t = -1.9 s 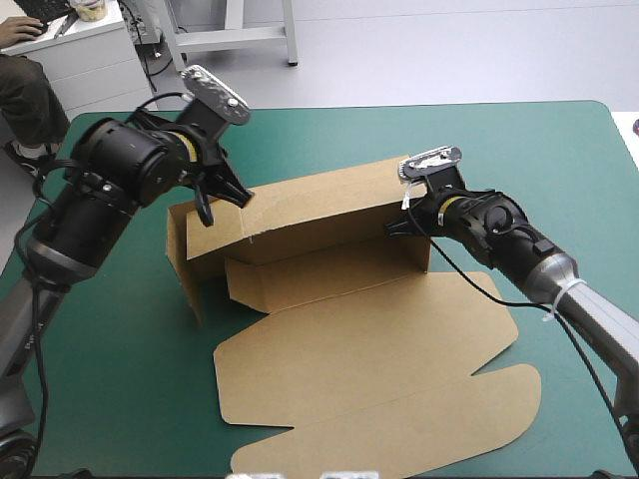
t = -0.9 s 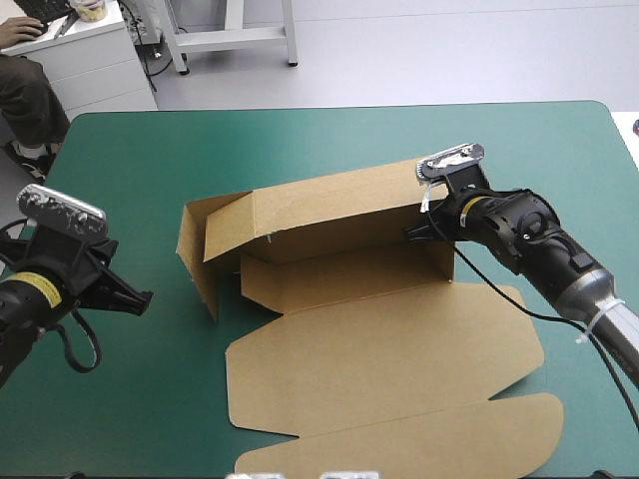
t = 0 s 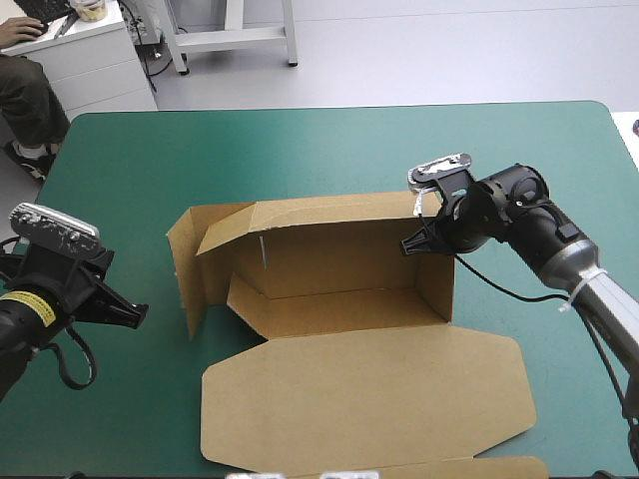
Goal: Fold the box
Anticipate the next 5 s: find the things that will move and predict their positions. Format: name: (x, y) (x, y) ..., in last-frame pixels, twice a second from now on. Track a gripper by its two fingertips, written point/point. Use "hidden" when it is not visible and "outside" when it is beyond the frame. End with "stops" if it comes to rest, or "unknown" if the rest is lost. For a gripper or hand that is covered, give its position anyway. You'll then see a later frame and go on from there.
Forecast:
brown cardboard box: (357, 341) (358, 336) (359, 330) (359, 329) (359, 329) (361, 328) (387, 319) (437, 303) (454, 293) (445, 288) (436, 284)
left gripper: (100, 291)/(116, 298) (101, 291)/(117, 298) (102, 291)/(118, 298) (102, 291)/(118, 298) (106, 297)/(122, 303) (107, 297)/(123, 303) (105, 295)/(120, 301) (101, 291)/(116, 296) (119, 288)/(130, 293) (153, 286)/(159, 291) (188, 284)/(188, 290)
right gripper: (422, 250)/(433, 249) (416, 231)/(434, 227) (409, 212)/(435, 205) (440, 214)/(462, 202) (415, 227)/(446, 218) (416, 230)/(434, 225) (450, 219)/(461, 216) (512, 197)/(523, 194) (539, 185)/(550, 181) (537, 182)/(548, 178) (534, 178)/(546, 174)

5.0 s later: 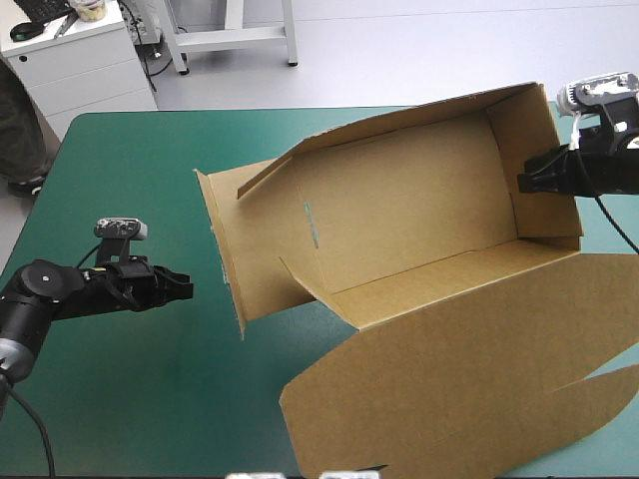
brown cardboard box: (435, 283) (434, 283) (429, 281) (426, 278) (426, 271) (413, 257) (399, 243) (388, 238) (377, 239) (369, 243) (368, 249)
left gripper: (190, 283)/(190, 289) (229, 261)/(229, 265) (235, 247)/(235, 252) (244, 236)/(244, 241) (267, 216)/(267, 221) (288, 200)/(288, 205) (308, 184)/(308, 189) (303, 174)/(310, 178) (282, 169)/(302, 169) (270, 167)/(293, 166) (270, 170)/(290, 170)
right gripper: (534, 178)/(546, 174) (534, 178)/(546, 174) (533, 176)/(545, 172) (528, 172)/(540, 168) (517, 167)/(529, 164) (497, 159)/(508, 156) (477, 151)/(488, 148) (464, 146)/(475, 144) (456, 143)/(467, 141) (451, 147)/(462, 145) (450, 153)/(461, 151)

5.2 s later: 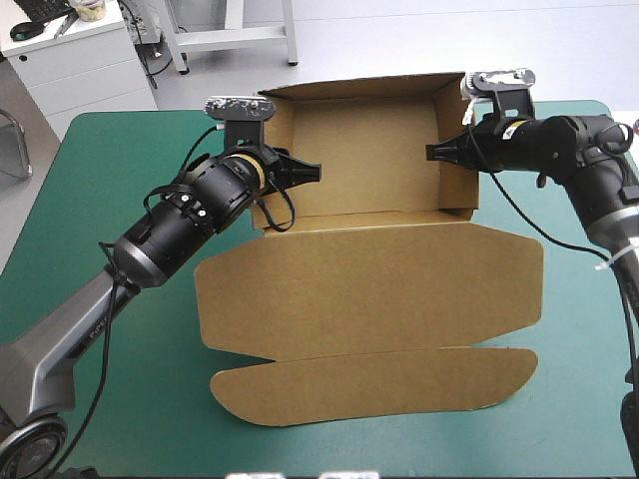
brown cardboard box: (369, 250) (366, 249) (362, 248) (362, 249) (363, 250) (363, 248) (359, 248) (363, 270) (371, 300) (377, 328) (373, 332)
left gripper: (273, 172)/(292, 172) (268, 172)/(290, 171) (264, 172)/(288, 170) (260, 169)/(290, 166) (255, 166)/(292, 162) (254, 172)/(280, 171) (252, 176)/(268, 176) (260, 192)/(273, 193) (272, 215)/(285, 215) (282, 235)/(296, 236) (278, 242)/(300, 244)
right gripper: (450, 155)/(461, 153) (447, 152)/(458, 150) (444, 149)/(455, 147) (444, 149)/(455, 147) (444, 150)/(455, 148) (445, 147)/(456, 145) (444, 149)/(455, 147) (445, 169)/(456, 167) (448, 196)/(459, 194) (449, 221)/(462, 218) (436, 233)/(464, 226)

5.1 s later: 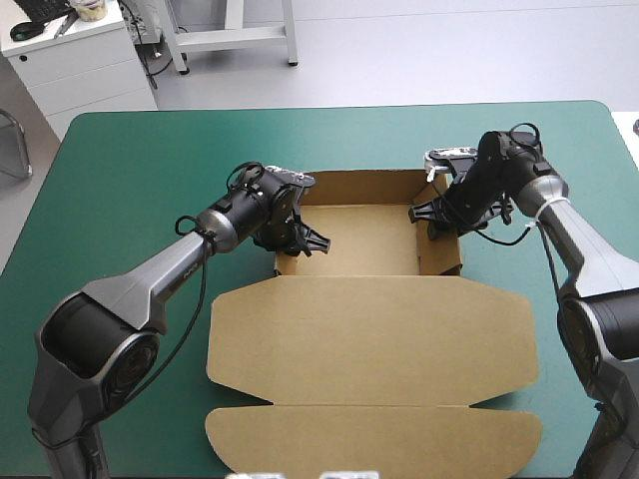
brown cardboard box: (372, 333) (384, 326) (384, 326) (384, 326) (384, 326) (390, 326) (424, 302) (496, 275) (543, 278) (549, 284) (549, 284)
left gripper: (277, 243)/(302, 245) (275, 236)/(311, 243) (227, 218)/(261, 225) (190, 236)/(218, 245) (180, 313)/(200, 323) (178, 358)/(193, 366) (176, 355)/(190, 362) (175, 349)/(189, 356) stops
right gripper: (432, 237)/(465, 229) (425, 233)/(470, 220) (440, 221)/(478, 210) (450, 215)/(482, 204) (440, 223)/(475, 212) (434, 230)/(462, 222) (477, 206)/(489, 203) (577, 187)/(583, 186) (636, 202)/(637, 201) (631, 211)/(637, 208) (633, 172)/(633, 172)

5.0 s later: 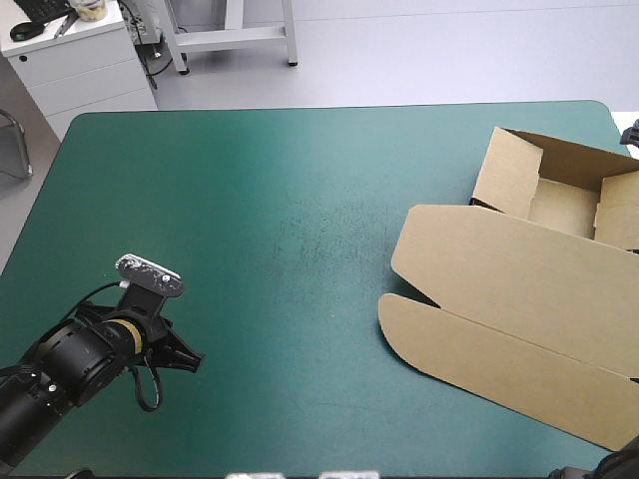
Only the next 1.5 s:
left gripper: (172, 348)/(186, 355) (159, 362)/(173, 369) (147, 377)/(160, 384) (140, 385)/(153, 392)
right gripper: (637, 167)/(637, 168) (572, 218)/(580, 216) (506, 270)/(522, 264) (465, 301)/(486, 293)

